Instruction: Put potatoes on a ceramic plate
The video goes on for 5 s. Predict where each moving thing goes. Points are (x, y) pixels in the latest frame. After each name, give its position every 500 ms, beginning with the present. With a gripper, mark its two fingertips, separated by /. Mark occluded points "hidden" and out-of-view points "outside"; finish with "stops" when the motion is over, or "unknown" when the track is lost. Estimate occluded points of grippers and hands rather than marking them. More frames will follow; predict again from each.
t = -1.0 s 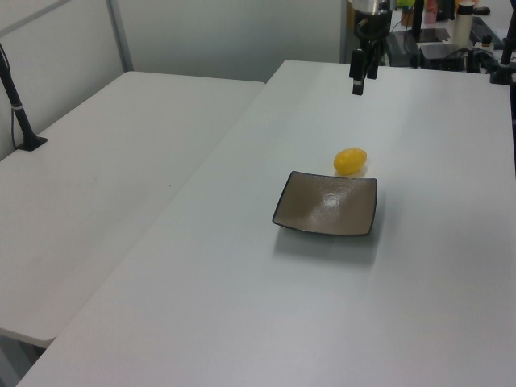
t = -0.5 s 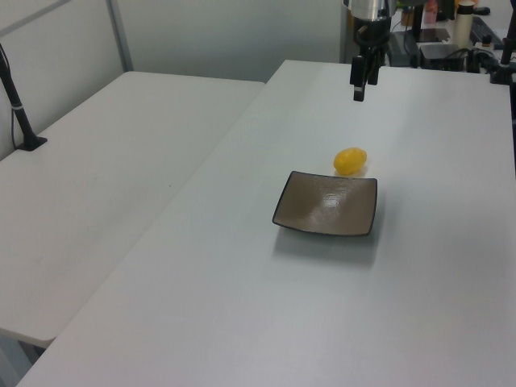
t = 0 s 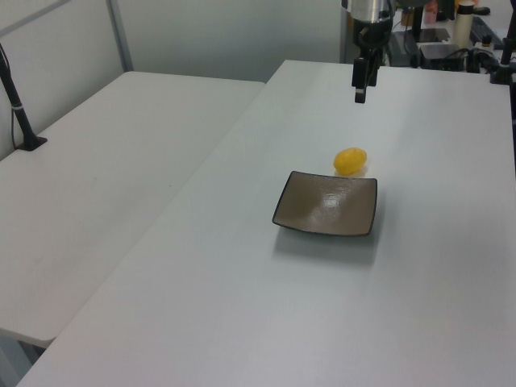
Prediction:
yellow potato: (350, 161) (350, 161) (350, 161) (350, 161) (350, 161) (350, 161) (348, 159) (344, 147) (340, 139) (336, 149) (332, 165)
gripper: (371, 87)/(361, 103) (366, 91)/(365, 108) (353, 101)/(360, 121) (344, 125)/(356, 146) (344, 141)/(358, 162) (339, 152)/(353, 172) (340, 157)/(351, 172) (335, 141)/(344, 158) (336, 132)/(335, 148) (335, 143)/(326, 157) (337, 154)/(323, 169)

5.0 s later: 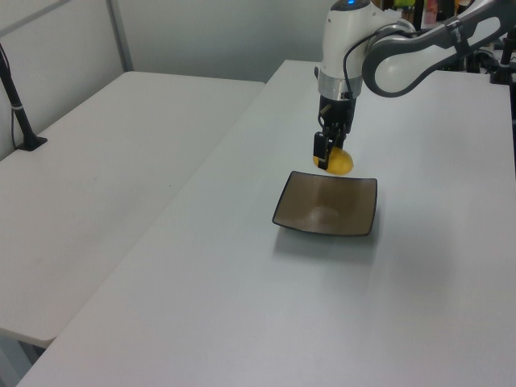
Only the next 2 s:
yellow potato: (333, 160) (324, 211) (325, 207) (329, 209) (330, 209)
gripper: (337, 154)/(323, 168) (338, 151)/(321, 169) (355, 139)/(344, 160) (384, 100)/(375, 121) (398, 67)/(386, 79)

